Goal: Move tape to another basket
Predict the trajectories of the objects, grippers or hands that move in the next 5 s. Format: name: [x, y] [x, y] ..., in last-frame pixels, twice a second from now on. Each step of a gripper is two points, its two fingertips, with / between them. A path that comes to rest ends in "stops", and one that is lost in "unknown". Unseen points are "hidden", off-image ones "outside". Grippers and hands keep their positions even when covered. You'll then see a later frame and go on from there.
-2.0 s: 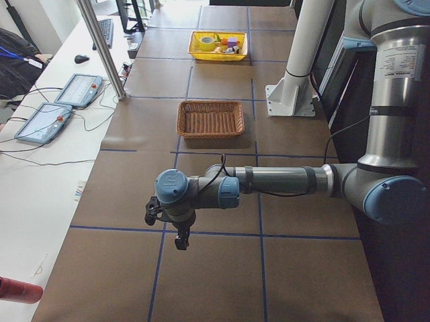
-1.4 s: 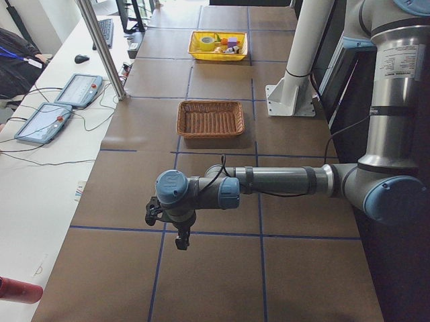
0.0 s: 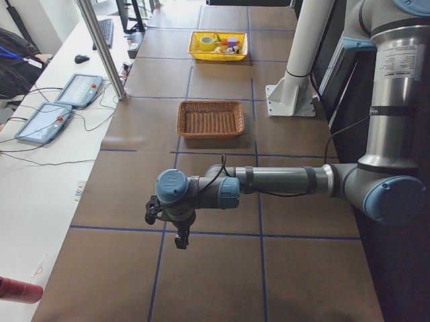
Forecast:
robot's left gripper: [187, 243]/[192, 219] [187, 243]/[192, 219] [187, 243]/[192, 219] [187, 243]/[192, 218] [186, 242]/[192, 217] [186, 242]/[192, 217] [186, 241]/[191, 217] [186, 241]/[191, 217] [186, 241]/[191, 216] [186, 240]/[191, 215] [185, 233]/[191, 208]
robot's right gripper: [206, 9]/[204, 4] [202, 17]/[201, 11] [201, 29]/[201, 24] [202, 42]/[203, 36] [204, 43]/[205, 38] [208, 44]/[209, 39] [210, 49]/[211, 42] [210, 49]/[210, 44] [209, 47]/[209, 45] [207, 43]/[207, 42] [203, 42]/[204, 41]

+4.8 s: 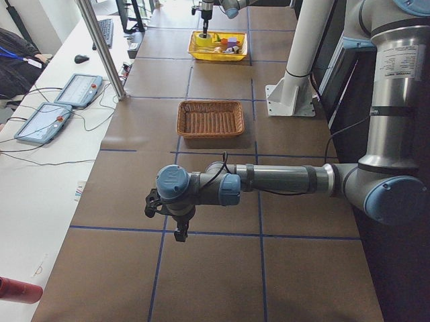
yellow tape roll: [204, 40] [203, 45] [205, 49] [213, 50] [220, 51] [226, 47] [232, 43] [237, 40] [241, 43] [244, 46] [246, 49]
robot's left gripper: [186, 236]/[191, 211] [182, 225]/[189, 201] [182, 198]/[188, 175] [193, 164]/[194, 144] [206, 136]/[203, 117] [213, 101]/[209, 83] [222, 77]/[214, 60] [229, 60]/[219, 44] [239, 53]/[228, 38] [244, 50]/[233, 35] [245, 49]/[235, 34]
robot's right gripper: [206, 42]/[206, 41] [203, 46]/[203, 45] [208, 55]/[210, 55] [214, 57]/[215, 57] [224, 57]/[225, 58] [231, 55]/[232, 57] [236, 50]/[237, 52] [241, 49]/[242, 52] [247, 54]/[248, 56] [249, 57]/[249, 60] [249, 58]/[250, 61]

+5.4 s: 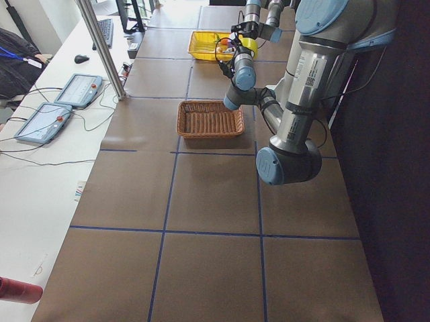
yellow tape roll: [247, 49] [248, 49] [247, 51] [244, 55] [235, 66] [226, 79] [217, 93] [208, 109] [208, 118] [207, 121] [206, 122]
robot's left gripper: [246, 48]/[236, 35] [242, 41]/[240, 39] [242, 40]/[241, 39] [237, 45]/[236, 45] [229, 59]/[229, 58] [222, 72]/[221, 71] [214, 93]/[214, 92] [208, 107]/[208, 107] [210, 117]/[210, 116] [211, 117]/[212, 116] [214, 115]/[216, 105]
robot's right gripper: [249, 58]/[250, 61] [247, 55]/[249, 62] [245, 51]/[249, 63] [243, 50]/[247, 61] [233, 49]/[233, 59] [223, 55]/[223, 59] [211, 57]/[211, 53] [205, 42]/[204, 36] [203, 32]/[202, 26] stops

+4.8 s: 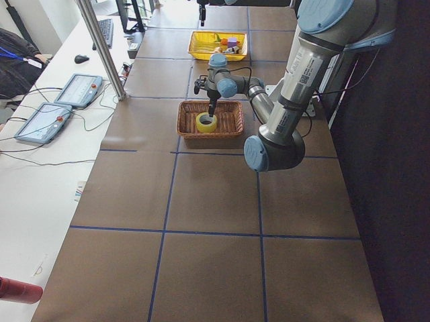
robot's left gripper: [212, 116]/[214, 110] [214, 111]/[217, 100] [204, 116]/[208, 103] [193, 145]/[198, 129] [185, 189]/[191, 169] [187, 220]/[192, 196] [193, 235]/[197, 210] [192, 244]/[196, 219] [190, 244]/[194, 219] stops
robot's right gripper: [203, 30]/[202, 24] [205, 28]/[203, 22] [208, 19]/[205, 14] [211, 9]/[209, 5] [212, 6]/[211, 1] [212, 5]/outside [212, 5]/outside [211, 5]/[211, 0] [212, 5]/[211, 0] [213, 5]/[213, 1] [215, 6]/[215, 2]

